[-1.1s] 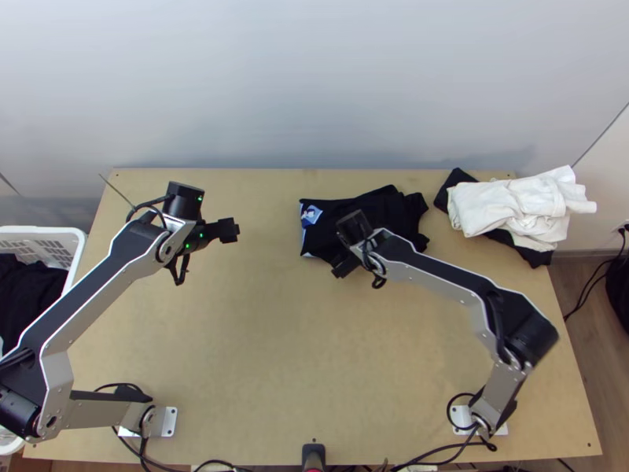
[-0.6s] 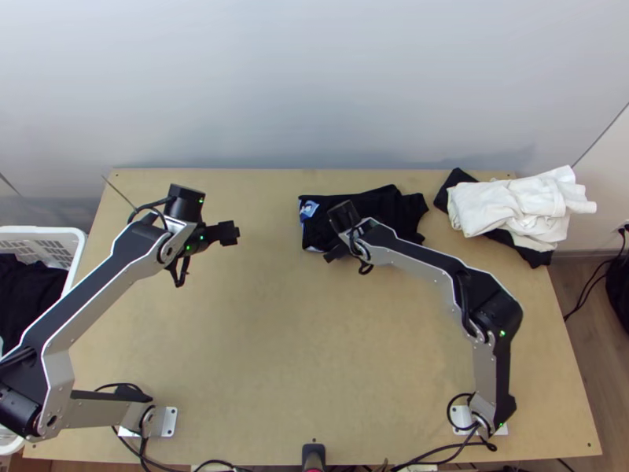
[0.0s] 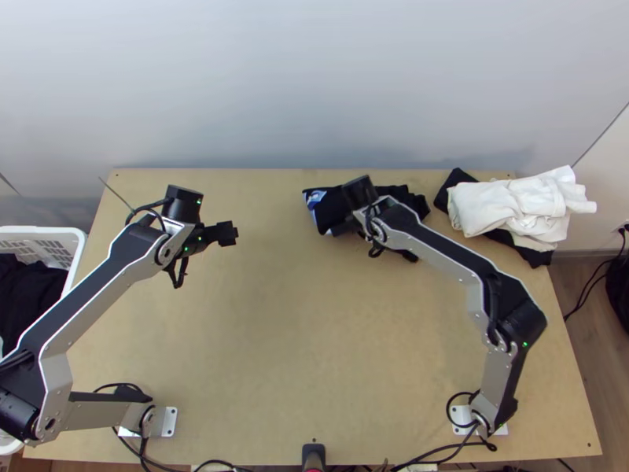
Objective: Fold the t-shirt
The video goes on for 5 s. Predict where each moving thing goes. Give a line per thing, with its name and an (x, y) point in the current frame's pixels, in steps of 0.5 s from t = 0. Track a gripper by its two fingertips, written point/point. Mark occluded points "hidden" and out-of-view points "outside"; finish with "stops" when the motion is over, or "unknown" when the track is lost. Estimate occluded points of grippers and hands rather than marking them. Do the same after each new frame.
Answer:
black t-shirt with blue print: (370, 215) (390, 191) (486, 147) (582, 139) (564, 174) (528, 194) (525, 200) stops
robot's left gripper: (194, 238)/(228, 232) (191, 236)/(225, 230) (189, 240)/(223, 234) (189, 245)/(223, 238) (183, 249)/(216, 242) (175, 254)/(209, 246) (174, 255)/(208, 247) (175, 255)/(208, 247) (174, 262)/(207, 253) (159, 246)/(194, 236) (123, 242)/(163, 236)
robot's right gripper: (358, 211)/(361, 210) (390, 173)/(393, 172) (500, 128)/(504, 129) outside (556, 159)/(560, 160) (496, 196)/(499, 197) (497, 181)/(534, 191) (498, 167)/(533, 178) (488, 204)/(520, 215) (506, 157)/(543, 168) (485, 177)/(527, 184)

